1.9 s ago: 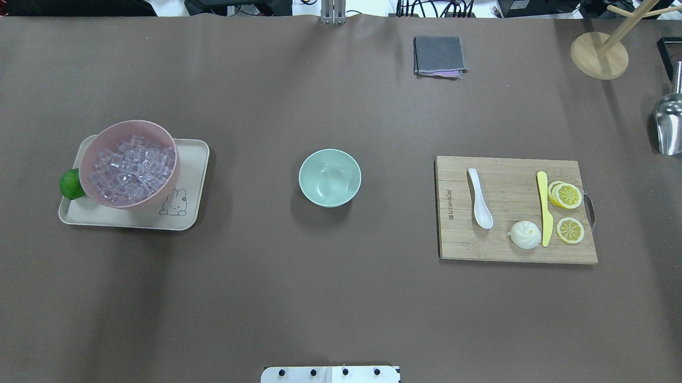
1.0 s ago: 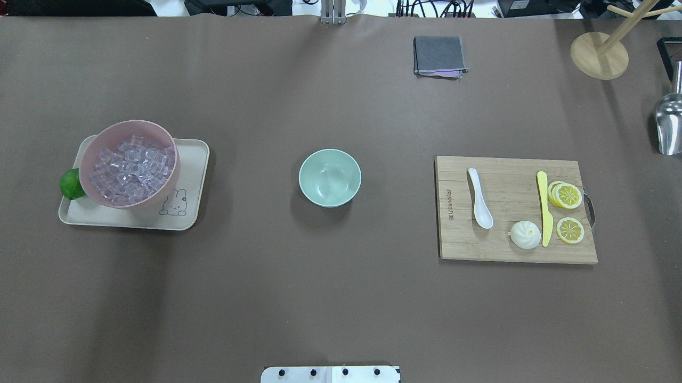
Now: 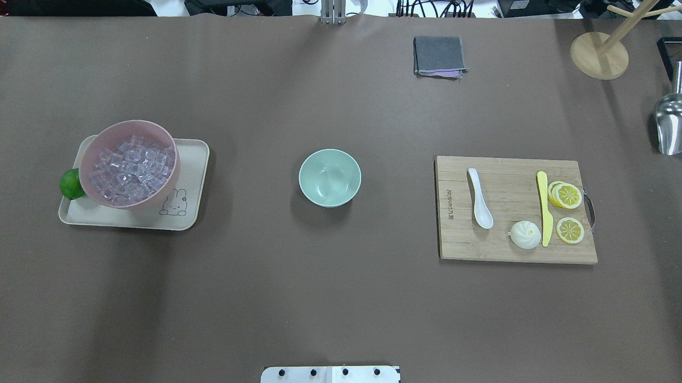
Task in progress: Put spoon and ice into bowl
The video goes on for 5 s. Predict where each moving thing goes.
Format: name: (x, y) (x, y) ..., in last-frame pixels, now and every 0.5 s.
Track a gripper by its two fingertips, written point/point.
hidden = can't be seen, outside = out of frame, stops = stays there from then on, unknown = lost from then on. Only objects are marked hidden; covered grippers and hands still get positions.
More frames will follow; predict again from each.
white ceramic spoon: (481, 200) (481, 200) (481, 200) (481, 200) (481, 200) (481, 200) (478, 201) (474, 202) (444, 198) (368, 183) (332, 176)
robot's left gripper: outside outside outside outside outside outside outside outside outside/(12, 137) (25, 142)/(66, 143) (40, 140)/(81, 143)
robot's right gripper: outside outside outside (662, 162)/outside (557, 163)/(593, 165) (485, 181)/(511, 180) (468, 185)/(487, 183) (466, 189)/(480, 188) (444, 178)/(446, 178) (373, 162)/(376, 163) (335, 153)/(338, 154)

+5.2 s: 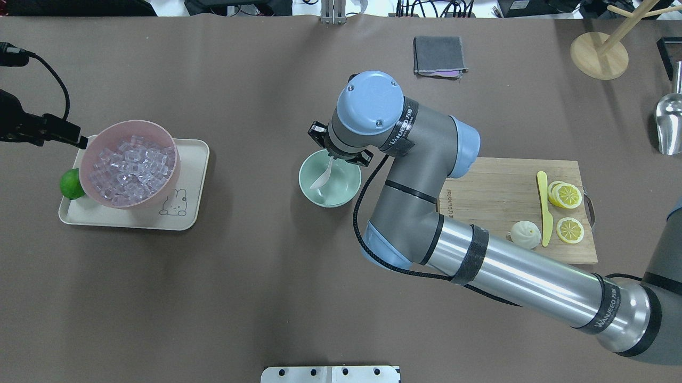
clear ice cube: (117, 164) (117, 164) (117, 164) (117, 164) (117, 164) (117, 164) (117, 164) (117, 164) (118, 162) (119, 160) (127, 154)
robot's left gripper: (46, 141)/(87, 144) (79, 143)/(119, 145) (82, 140)/(120, 147) (84, 129)/(112, 153) (79, 132)/(101, 161) (98, 134)/(112, 165) (118, 127)/(125, 157) (113, 135)/(117, 165) (113, 143)/(116, 168) (118, 150)/(120, 165) (120, 152)/(121, 163)
robot's right gripper: (334, 153)/(337, 154) (335, 151)/(339, 153) (325, 142)/(355, 159) (349, 139)/(387, 156) (401, 131)/(441, 141) (485, 122)/(526, 132) (547, 116)/(588, 128) (590, 110)/(632, 119) (604, 103)/(645, 115) stops

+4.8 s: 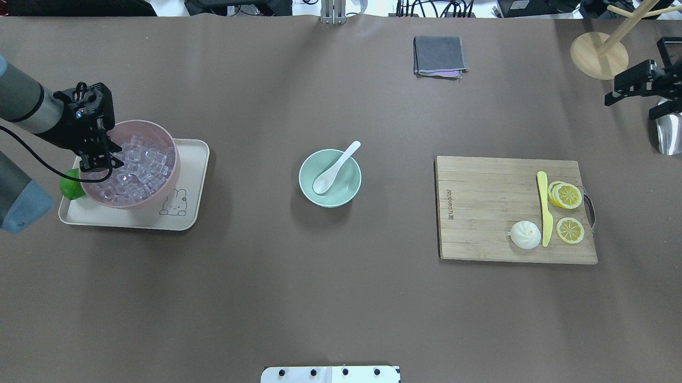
clear ice cube: (120, 159) (136, 149) (186, 148) (267, 159) (328, 173) stops
robot's left gripper: (118, 152)/(120, 165) (131, 143)/(134, 154) (184, 132)/(190, 142) (280, 158)/(288, 166) (319, 166)/(328, 174) (280, 160)/(309, 183) (175, 145)/(209, 165) (71, 129)/(110, 145) outside outside outside
robot's right gripper: (607, 101)/(648, 114) (608, 99)/(649, 112) (619, 103)/(660, 113) (649, 109)/outside (670, 119)/outside outside outside outside outside outside outside

